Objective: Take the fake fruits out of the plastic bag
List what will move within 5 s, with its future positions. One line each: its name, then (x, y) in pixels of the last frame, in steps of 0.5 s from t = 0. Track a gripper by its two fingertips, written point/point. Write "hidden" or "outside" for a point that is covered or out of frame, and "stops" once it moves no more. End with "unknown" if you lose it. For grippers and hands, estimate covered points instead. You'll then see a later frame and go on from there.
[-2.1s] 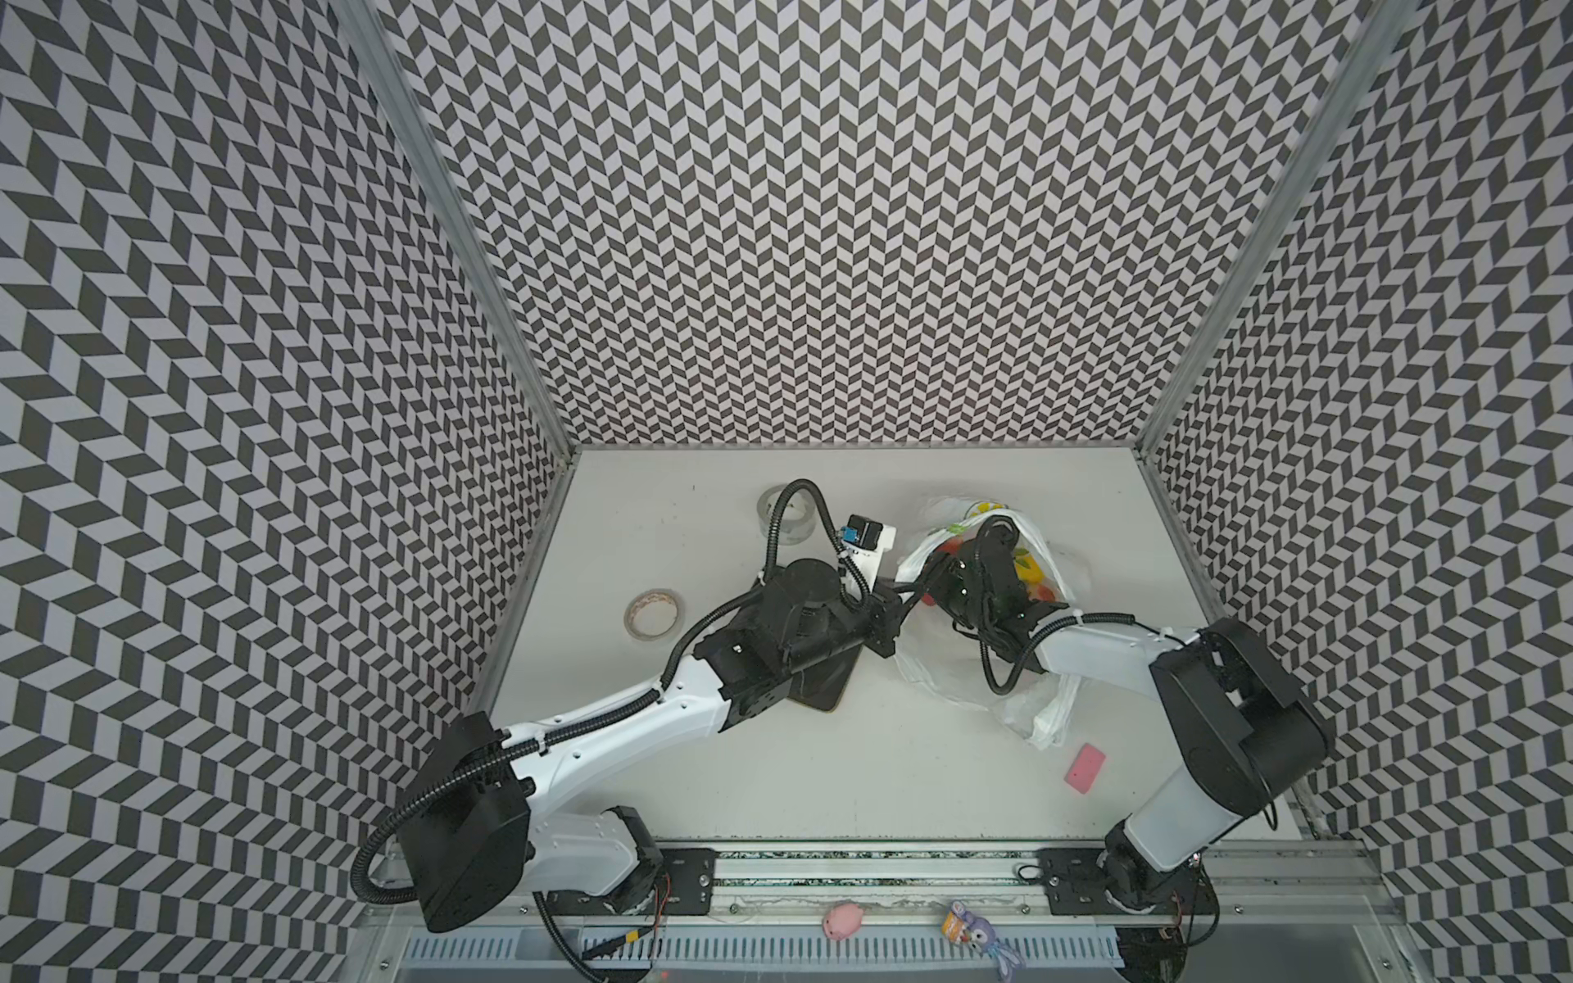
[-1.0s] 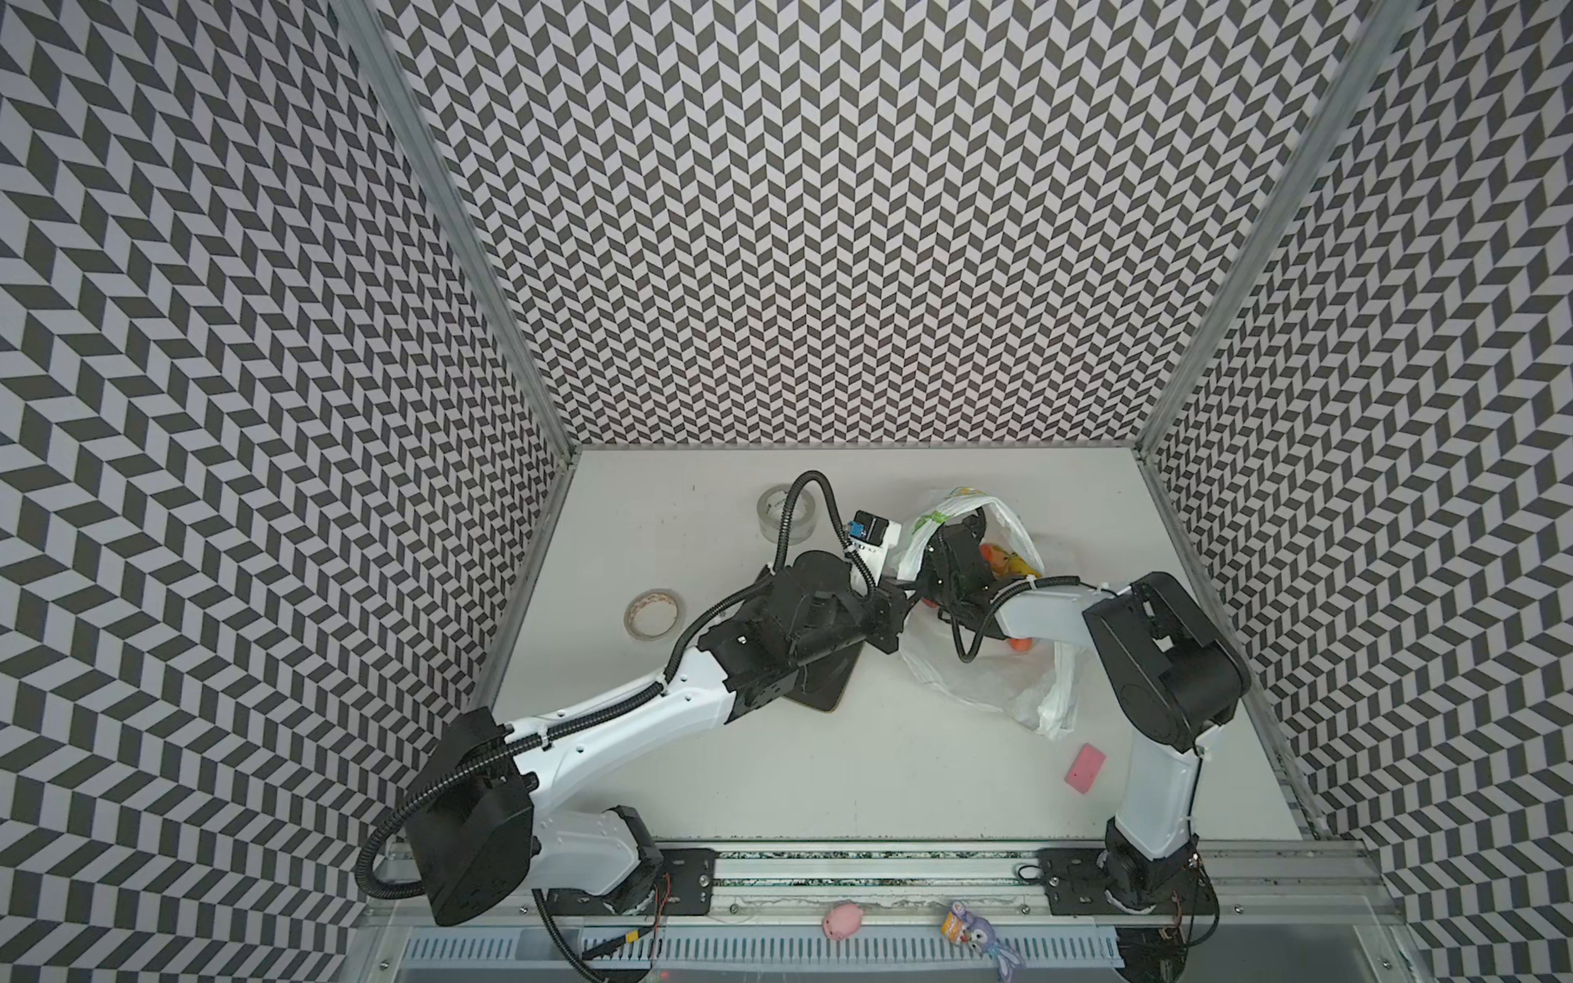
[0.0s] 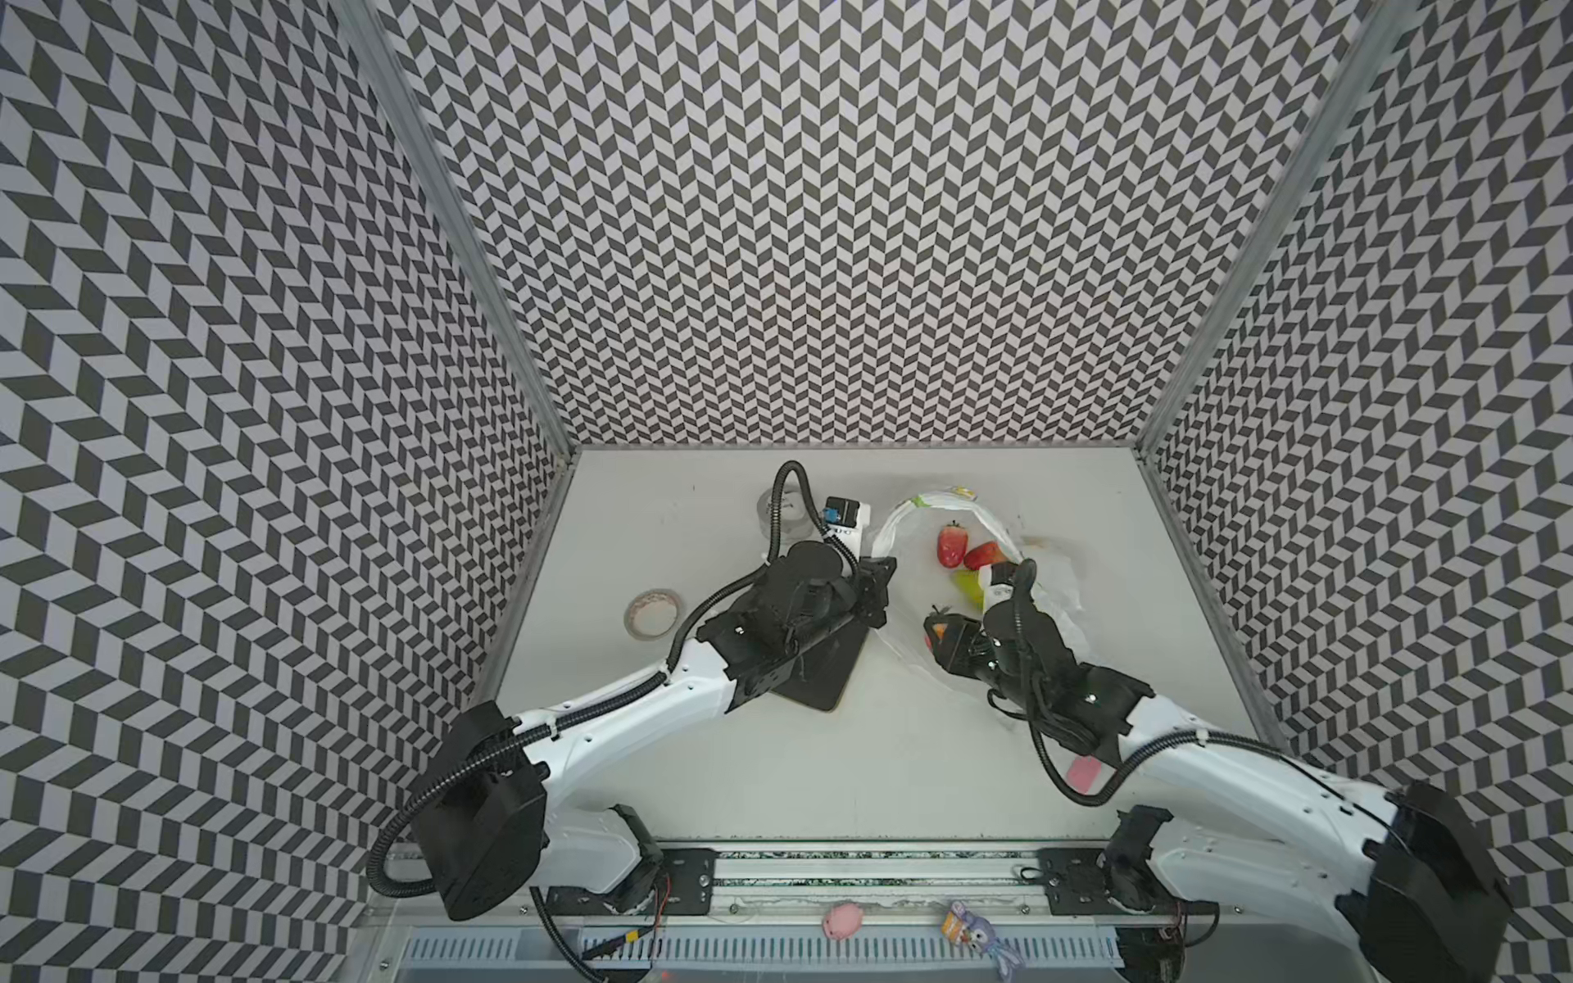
orange-red fake strawberry: (941, 629) (892, 691) (850, 678) (817, 668) stops
leafy orange-red fake strawberry: hidden (1005, 627) (1004, 627) (1003, 627) (1003, 627) (1004, 626) (1007, 621) (1015, 614) (1036, 602) hidden (1037, 629)
left gripper: (892, 560)/(895, 568) (887, 553)/(890, 560) (887, 549)/(890, 556) (887, 546)/(889, 553) (885, 545)/(888, 552) (887, 545)/(889, 552) (886, 553)/(888, 561) (888, 563)/(891, 570) (905, 575)/(907, 582) (916, 582)/(918, 590) (917, 582)/(919, 590)
right gripper: (929, 622)/(941, 646) (870, 700)/(900, 681) (833, 690)/(857, 665) (805, 684)/(825, 653) (805, 686)/(827, 653) (828, 683)/(852, 656) (876, 656)/(898, 632) (920, 630)/(940, 608) (947, 609)/(970, 586) (965, 592)/(990, 570) (969, 589)/(991, 568)

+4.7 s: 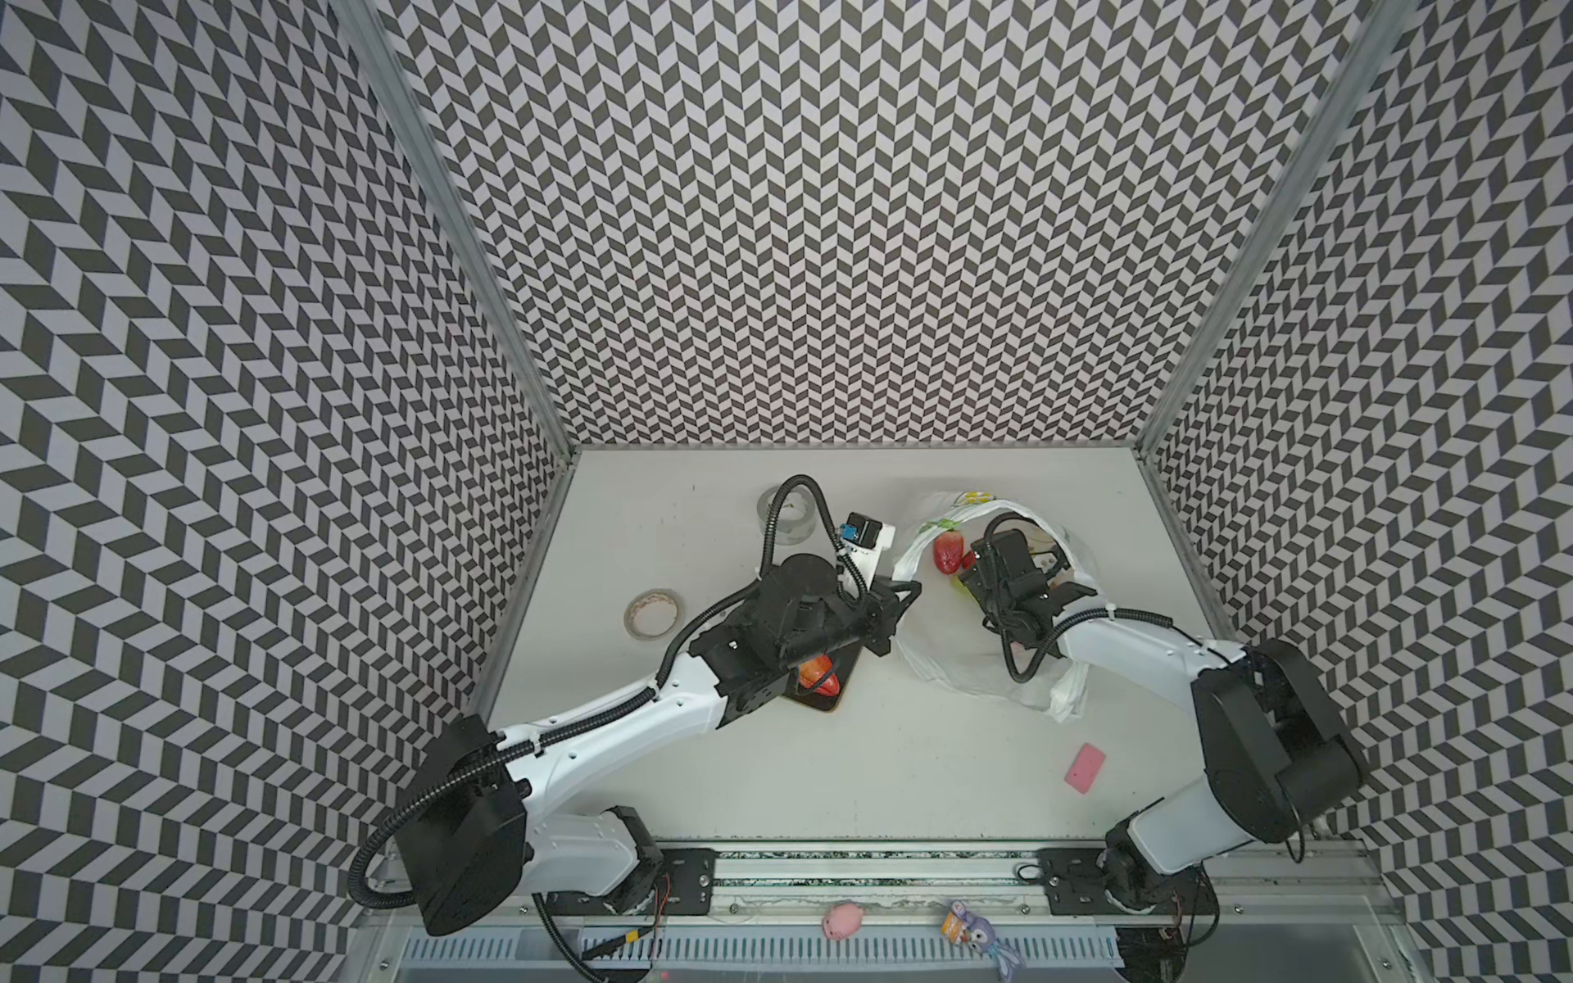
white plastic bag: (995, 597) (998, 597) (1000, 597) (1008, 595) (1000, 592) (995, 585) (987, 581) (980, 576) (978, 573) stops
green fake pear: (978, 587) (976, 590) (978, 587) (983, 597) (951, 624) (930, 649) (868, 686) (844, 664) (829, 638) (818, 624) (825, 624)
leafy orange-red fake strawberry: hidden (1037, 629) (1032, 629) hidden (1050, 592) (1039, 606) (1026, 616) (1020, 615) (1020, 614) stops
left gripper: (917, 582)/(919, 590) (917, 582)/(919, 590) (917, 582)/(919, 590) (909, 578)/(912, 585) (904, 575)/(907, 582) (897, 572)/(900, 579) (889, 566)/(892, 574) (881, 561)/(884, 569) (880, 554)/(882, 562) (858, 545)/(861, 552) (861, 542)/(864, 549)
right gripper: (966, 587)/(993, 568) (971, 590)/(991, 568) (971, 590)/(991, 570) (976, 597)/(995, 582) (946, 632)/(959, 607) (924, 660)/(943, 637) (857, 699)/(881, 676) (836, 674)/(861, 654) (826, 650)/(848, 629) (816, 638)/(836, 614) (821, 639)/(841, 614)

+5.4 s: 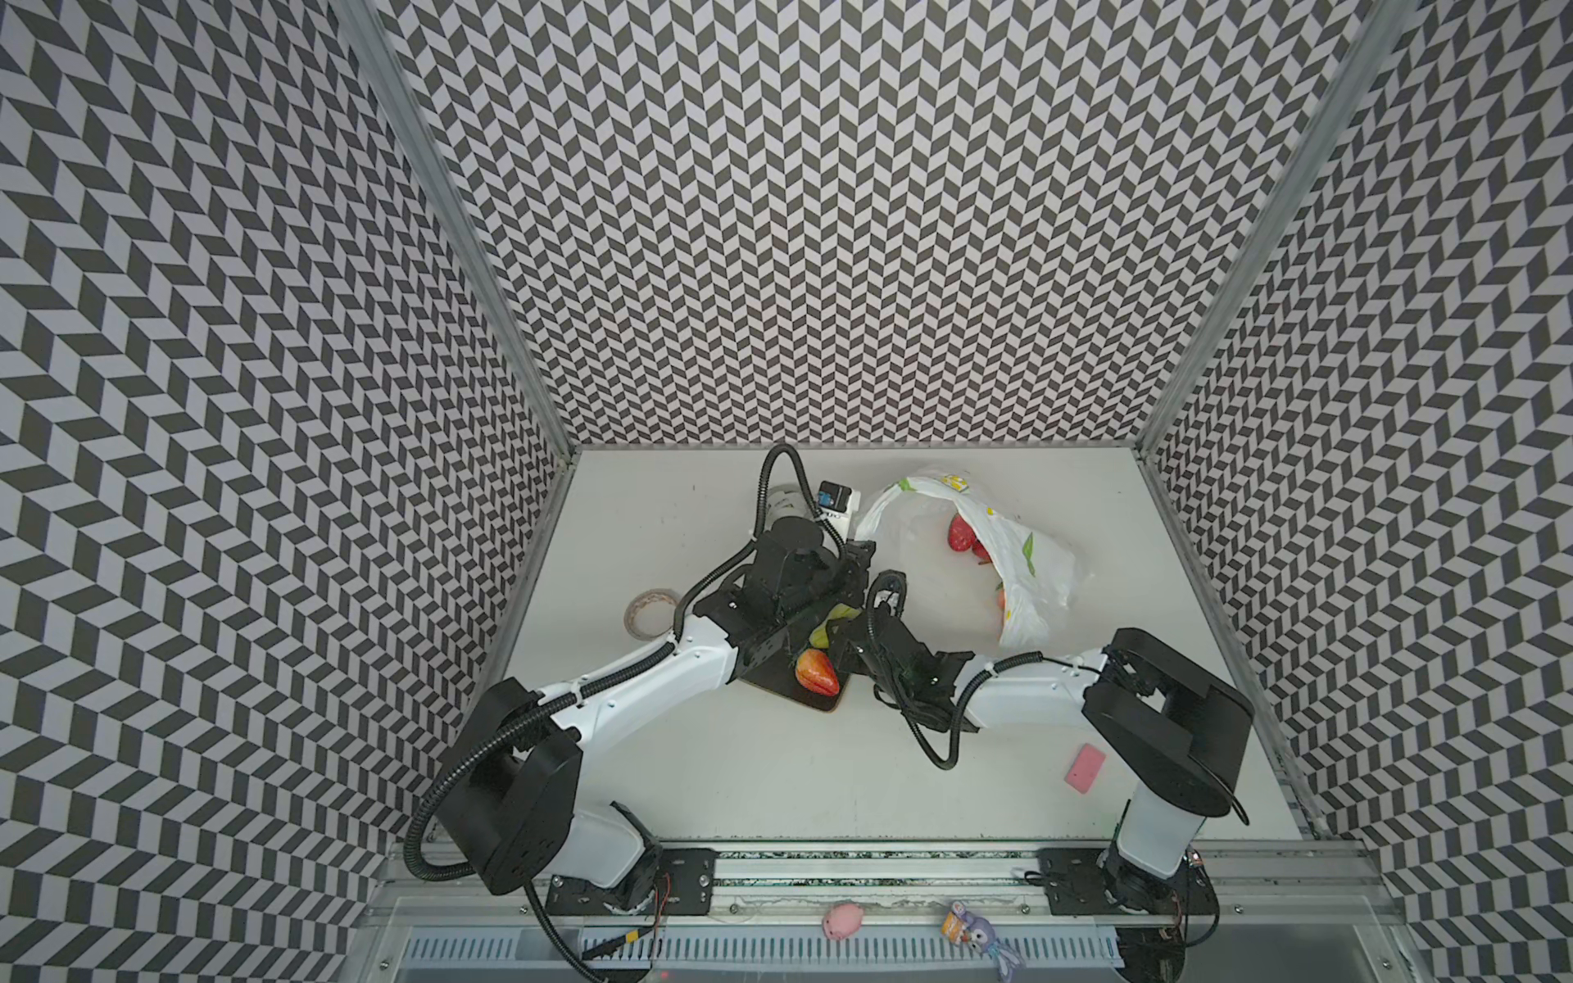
white plastic bag: (971, 565) (971, 557) (971, 556) (973, 555) (975, 557) (978, 566) (983, 581) (997, 581) (1009, 575) stops
left gripper: (870, 541)/(873, 548) (873, 523)/(876, 530) (874, 520)/(877, 527) (877, 514)/(880, 521) (879, 514)/(882, 521) (886, 516)/(888, 524) (897, 523)/(899, 530) (904, 530)/(906, 537) stops
right gripper: (828, 641)/(848, 617) (822, 641)/(849, 621) (820, 640)/(847, 618) (818, 639)/(848, 619) (872, 605)/(903, 594) (906, 577)/(937, 567) (924, 556)/(951, 543) (963, 563)/(990, 547) (993, 563)/(1020, 547) stops

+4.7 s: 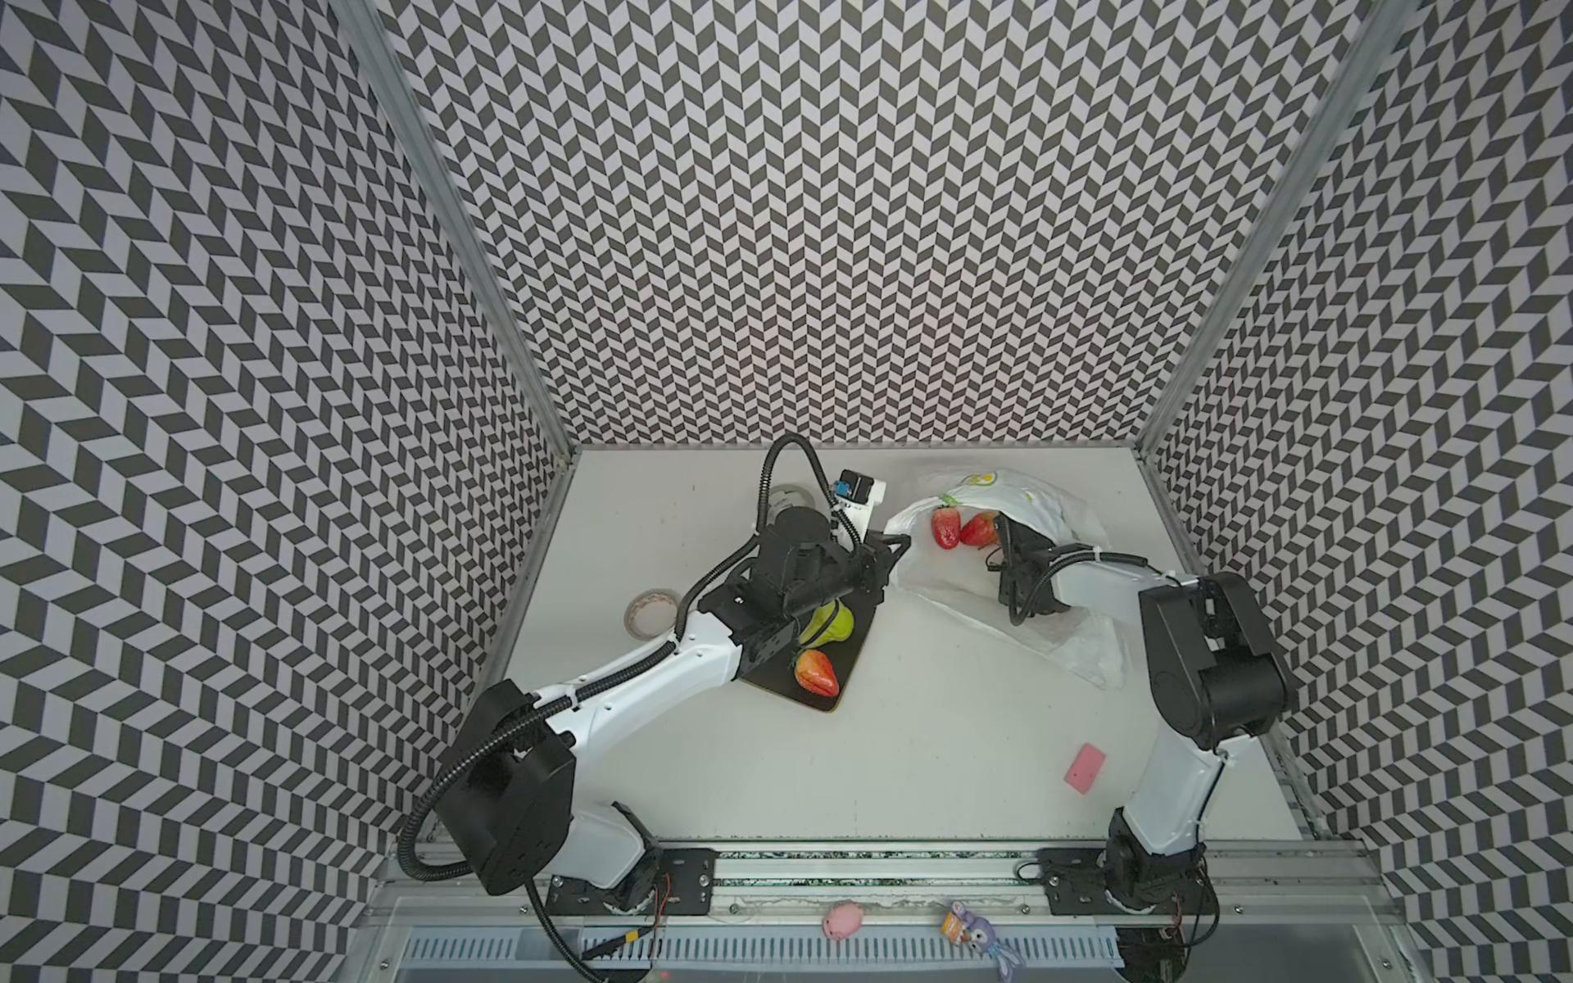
small pink fake peach: hidden hidden hidden (964, 601) (905, 659) (862, 665) (840, 656) stops
right gripper: (998, 555)/(1022, 541) (998, 560)/(1018, 548) (986, 576)/(1005, 564) (952, 606)/(974, 596) (891, 668)/(915, 654) (852, 675)/(872, 659) (833, 665)/(850, 646) (826, 658)/(846, 641) (835, 654)/(855, 635) (894, 628)/(922, 617) (923, 611)/(942, 597)

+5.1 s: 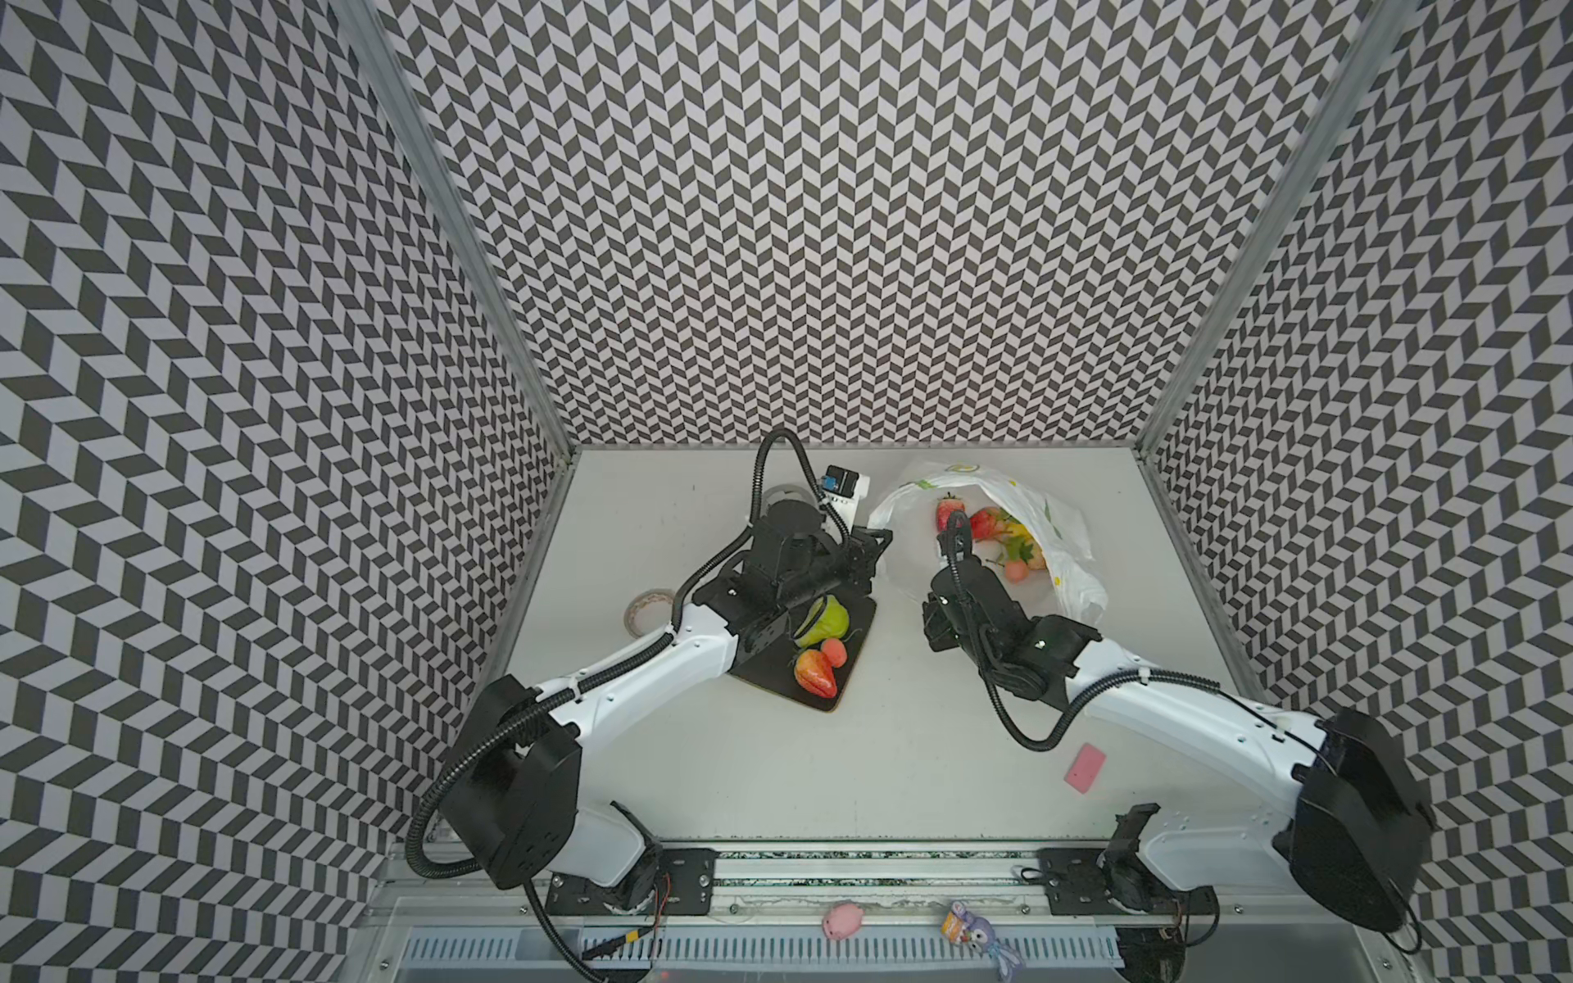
white plastic bag: (995, 548) (995, 560) (1005, 563) (1012, 562) (1020, 558) (1023, 558) (1027, 559) (1035, 566) (1035, 580) (1037, 584) (1039, 595)
red fake strawberry: (949, 516) (946, 521) (943, 528) (941, 533) (941, 533) (942, 533) (950, 537) (977, 550) stops
red fake strawberry: (981, 523) (981, 526) (975, 531) (973, 533) (973, 533) (974, 533) (984, 537) (1016, 551) stops
yellow fake lemon: (1020, 531) (1020, 533) hidden hidden hidden (1010, 531) (1010, 538) (1007, 558) (1003, 572) stops
left gripper: (887, 531)/(890, 538) (892, 528)/(895, 536) (905, 547)/(908, 554) (911, 562)/(914, 570) (909, 560)/(911, 568) (907, 560)/(909, 568) (907, 560)/(909, 568) (908, 562)/(910, 569) (913, 569)/(916, 576) (920, 588)/(923, 595) (918, 590)/(920, 598)
right gripper: (927, 609)/(944, 595) (951, 585)/(971, 568) (975, 569)/(999, 551) (989, 564)/(1013, 544) (993, 558)/(1016, 538) (995, 562)/(1019, 540) (1004, 570)/(1023, 548) (1008, 583)/(1026, 563) (998, 609)/(1017, 587) (1011, 616)/(1031, 594) (1011, 615)/(1033, 593)

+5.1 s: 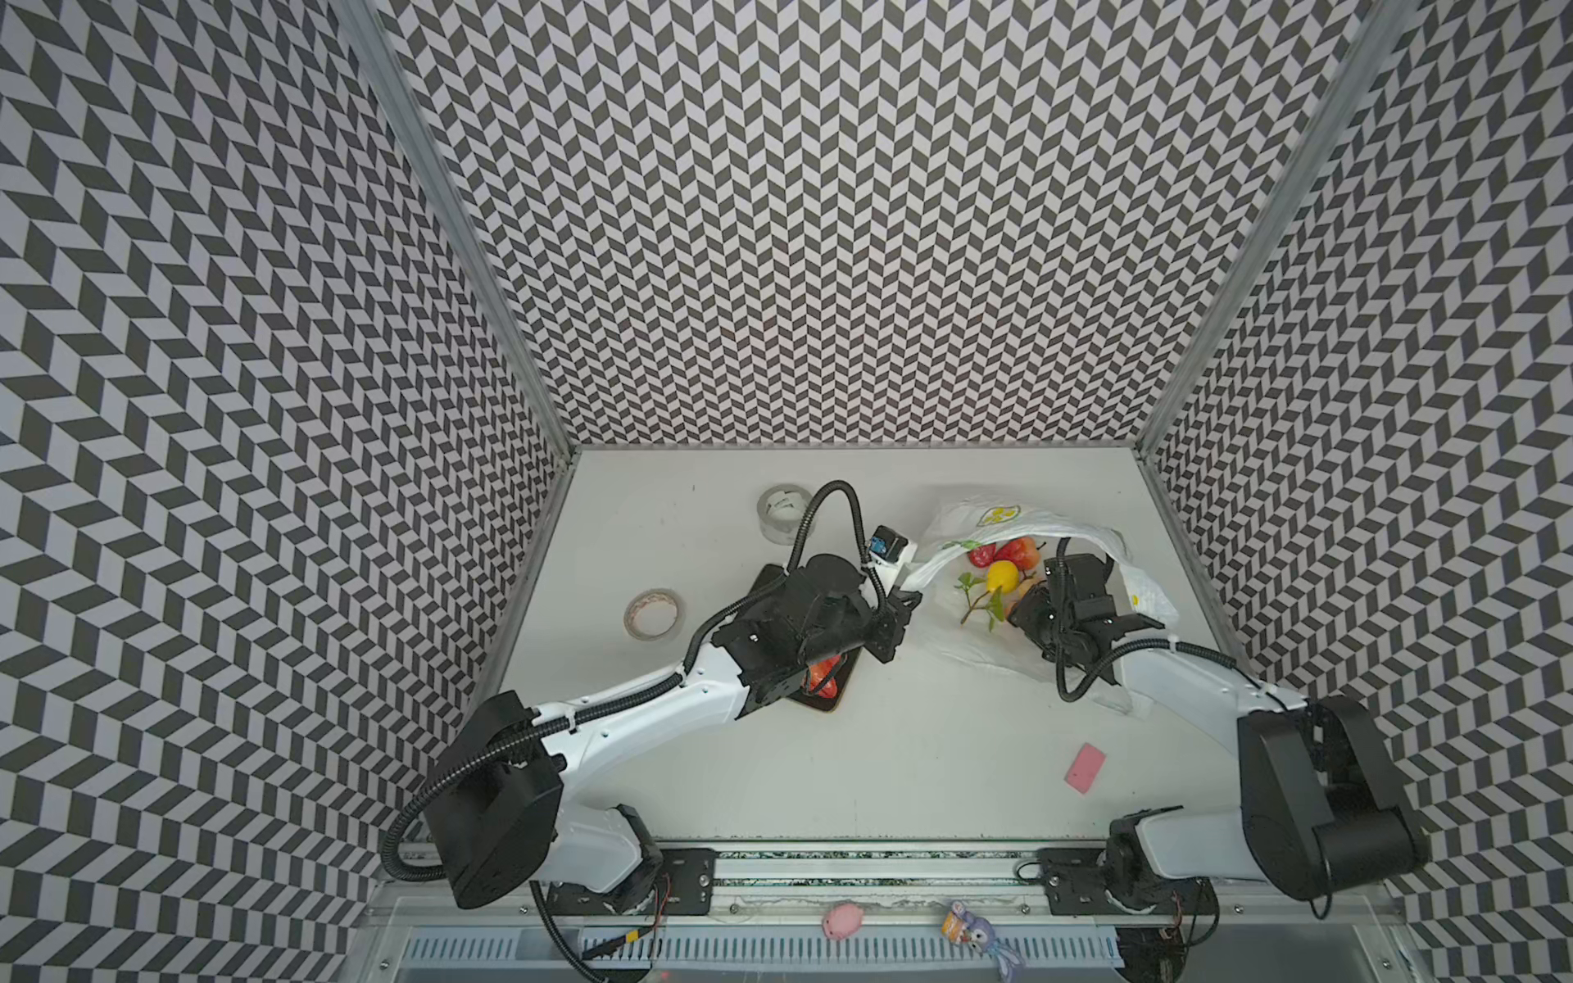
small orange-pink fake fruit: (1027, 592) hidden hidden (1030, 595) (1027, 600) (1013, 627) (1042, 600) (932, 585) (806, 641) hidden hidden
left gripper: (917, 590)/(919, 597) (917, 590)/(919, 597) (921, 582)/(923, 590) (928, 568)/(931, 576) (941, 555)/(944, 563) (941, 555)/(944, 563) (936, 575)/(966, 582) (791, 514)/(825, 514) (665, 465)/(694, 509) (645, 467)/(677, 511) (641, 467)/(673, 511)
right gripper: (1010, 614)/(1032, 592) (1003, 607)/(1027, 585) (1005, 613)/(1027, 592) (1004, 624)/(1024, 607) (976, 641)/(998, 627) (991, 619)/(1022, 617) (1020, 590)/(1052, 590) (913, 583)/(942, 570) (788, 651)/(806, 633) (760, 657)/(779, 638) (755, 659)/(774, 639)

